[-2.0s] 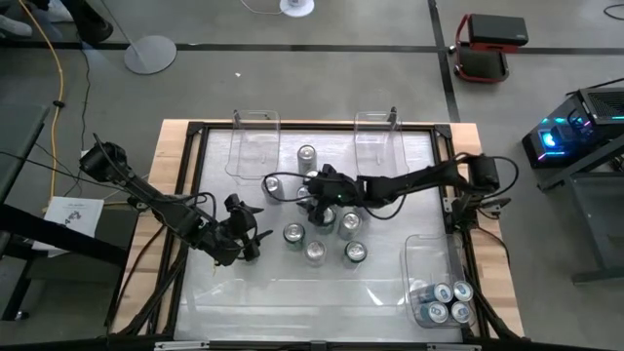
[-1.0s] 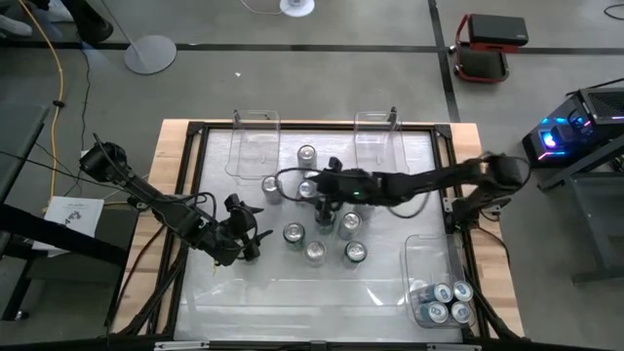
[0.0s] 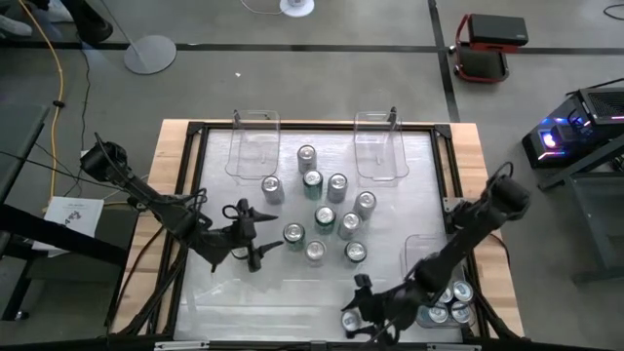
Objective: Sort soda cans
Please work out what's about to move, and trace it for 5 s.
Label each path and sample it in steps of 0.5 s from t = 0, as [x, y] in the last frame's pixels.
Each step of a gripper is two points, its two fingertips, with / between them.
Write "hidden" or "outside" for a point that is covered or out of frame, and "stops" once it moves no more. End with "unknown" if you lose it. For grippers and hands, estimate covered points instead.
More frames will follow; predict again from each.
blue soda can: [351, 320] [349, 306] [354, 299] [355, 297] [357, 295] [358, 293] [360, 295] stops
robot's right gripper: [349, 332]/[343, 314] [345, 315]/[343, 298] [350, 308]/[350, 289] [349, 308]/[350, 288] [354, 318]/[353, 294] [357, 303]/[359, 279] [365, 302]/[367, 279] [368, 306]/[370, 283] [371, 311]/[373, 288] [359, 308]/[360, 282] [358, 312]/[358, 287]

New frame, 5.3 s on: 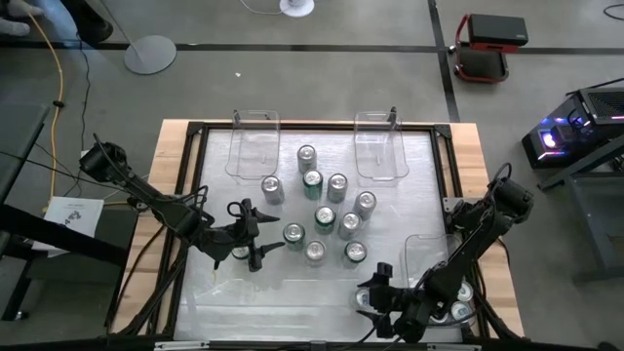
blue soda can: [363, 298] [385, 277] [407, 256] [422, 255] [434, 260] [447, 265] [450, 267] [451, 269] [451, 271] stops
robot's right gripper: [357, 311]/[357, 288] [364, 304]/[365, 286] [401, 264]/[403, 247] [425, 260]/[429, 245] [443, 265]/[448, 251] [445, 270]/[452, 256] [448, 271]/[455, 257] [449, 275]/[456, 260] [445, 276]/[453, 260] [448, 275]/[457, 257] [442, 277]/[449, 259]

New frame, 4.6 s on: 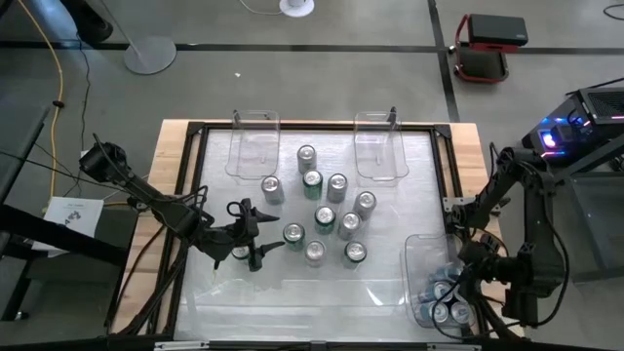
robot's right gripper: [449, 275]/[458, 257] [434, 283]/[440, 263] [394, 275]/[396, 252] [354, 280]/[353, 257] [350, 281]/[344, 256] [351, 267]/[353, 242] [348, 263]/[353, 240] [351, 265]/[357, 242] [364, 269]/[366, 246] [363, 290]/[361, 267] [361, 301]/[355, 275]

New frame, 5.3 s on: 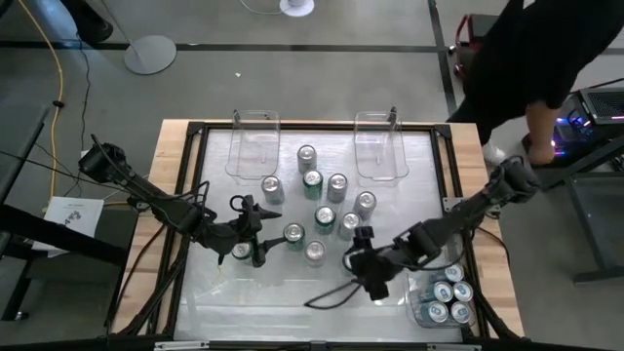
green soda can: [352, 261] [353, 261] [353, 261] [355, 243] [365, 202] [386, 167] [391, 165] [391, 169] [391, 169] [391, 169] hidden
robot's right gripper: [351, 281]/[346, 256] [354, 274]/[348, 251] [353, 277]/[348, 255] [348, 278]/[343, 256] [369, 190]/[375, 168] [388, 153]/[397, 137] [389, 169]/[397, 154] [389, 172]/[397, 158] [388, 178]/[396, 160] [383, 158]/[394, 141] [347, 188]/[352, 165]

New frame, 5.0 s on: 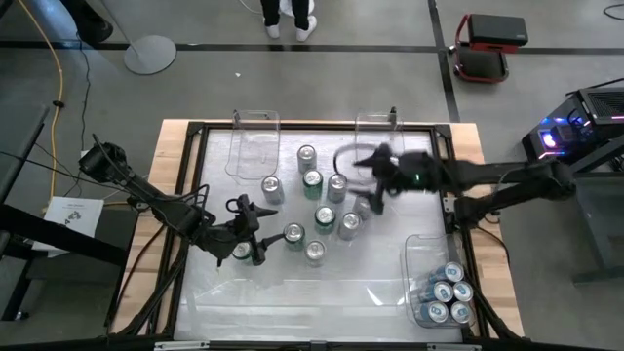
green soda can: [325, 220] [325, 220] hidden hidden hidden hidden [356, 154] [370, 151] [371, 166] stops
robot's right gripper: [347, 188]/[352, 165] [320, 229]/[318, 204] [323, 226]/[321, 203] [323, 227]/[321, 208] [321, 225]/[319, 209] [323, 222]/[321, 207] [338, 185]/[338, 168] [366, 150]/[371, 136] [369, 165]/[373, 153] [369, 172]/[374, 159] [368, 165]/[373, 150]

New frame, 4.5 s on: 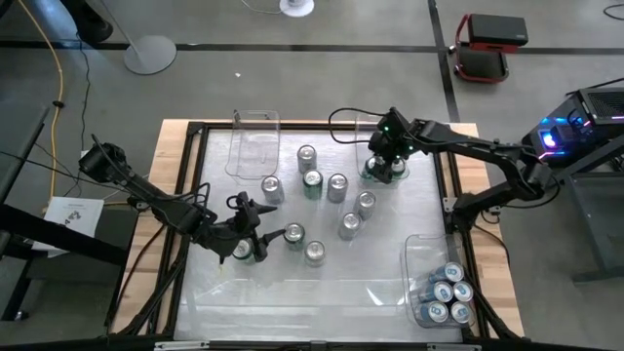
robot's left gripper: [278, 209]/[285, 229] [278, 209]/[285, 229] [274, 207]/[282, 227] [290, 203]/[293, 225] [284, 229]/[285, 252] [289, 238]/[288, 260] [282, 225]/[283, 245] [288, 220]/[288, 241] [279, 223]/[280, 243] [276, 220]/[279, 240] [276, 219]/[280, 239]
robot's right gripper: [369, 172]/[374, 159] [368, 165]/[373, 150] [344, 165]/[347, 147] [312, 203]/[311, 182] [328, 231]/[330, 207] [339, 246]/[344, 222] [339, 244]/[345, 221] [338, 244]/[345, 221] [318, 218]/[327, 198] [308, 187]/[317, 170] [307, 188]/[311, 172]

